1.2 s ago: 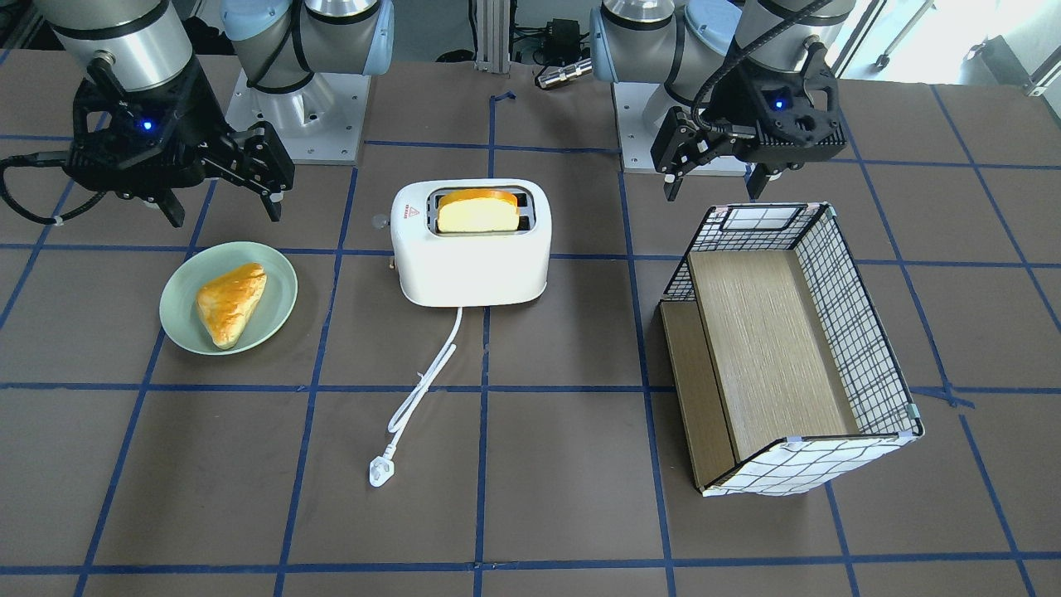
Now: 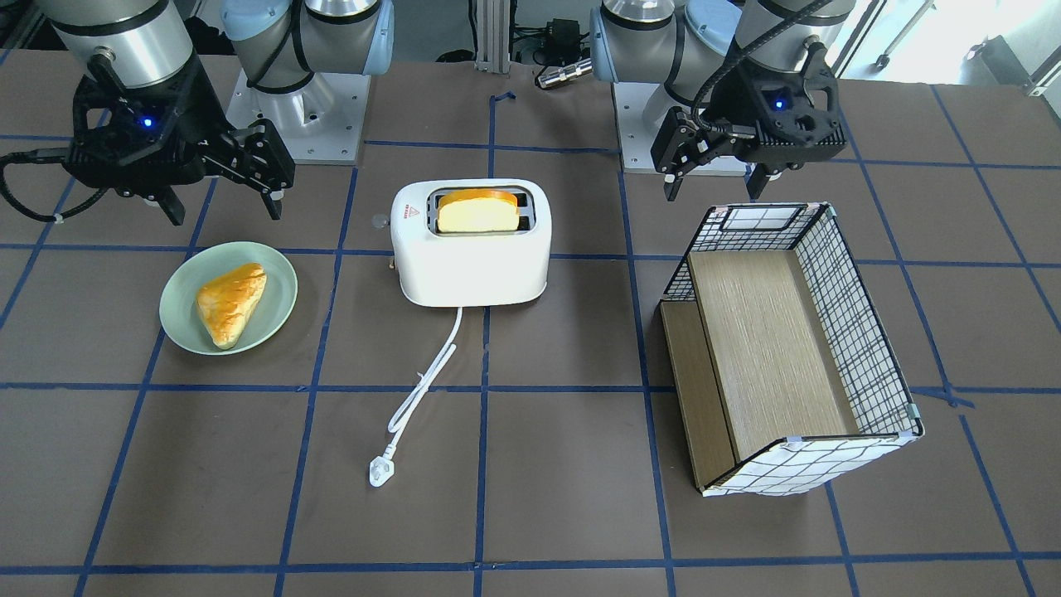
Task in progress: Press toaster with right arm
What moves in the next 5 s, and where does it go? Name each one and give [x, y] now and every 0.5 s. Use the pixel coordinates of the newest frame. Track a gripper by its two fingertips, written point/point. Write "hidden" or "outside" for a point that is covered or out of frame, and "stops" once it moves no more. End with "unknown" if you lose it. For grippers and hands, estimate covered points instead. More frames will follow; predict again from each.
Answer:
robot's right gripper: [274, 214]/[184, 218] [279, 164]/[196, 162] [297, 111]/[232, 108] [312, 138]/[296, 138] [337, 186]/[337, 186] [364, 206]/[364, 206] [373, 214]/[372, 214] [375, 220]/[375, 220] [378, 219]/[377, 219] [380, 221]/[380, 221] [383, 226]/[383, 226]

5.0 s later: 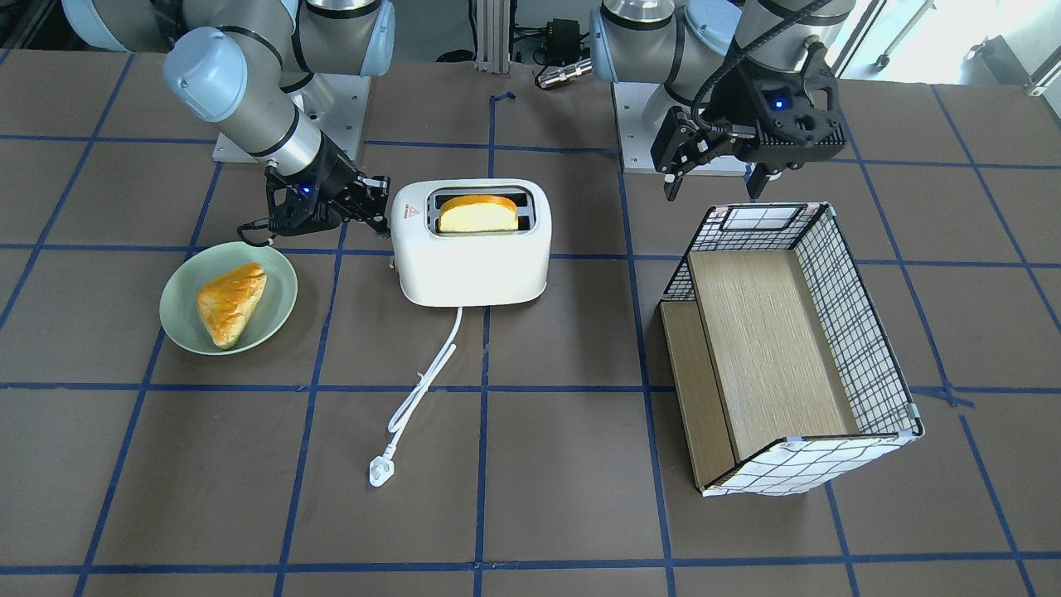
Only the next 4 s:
robot's right gripper: [383, 226]/[383, 226] [384, 231]/[384, 231] [375, 235]/[375, 235] [352, 224]/[352, 224] [309, 205]/[295, 204] [270, 176]/[185, 178] [264, 176]/[167, 184] [279, 188]/[182, 198] [265, 202]/[170, 207]

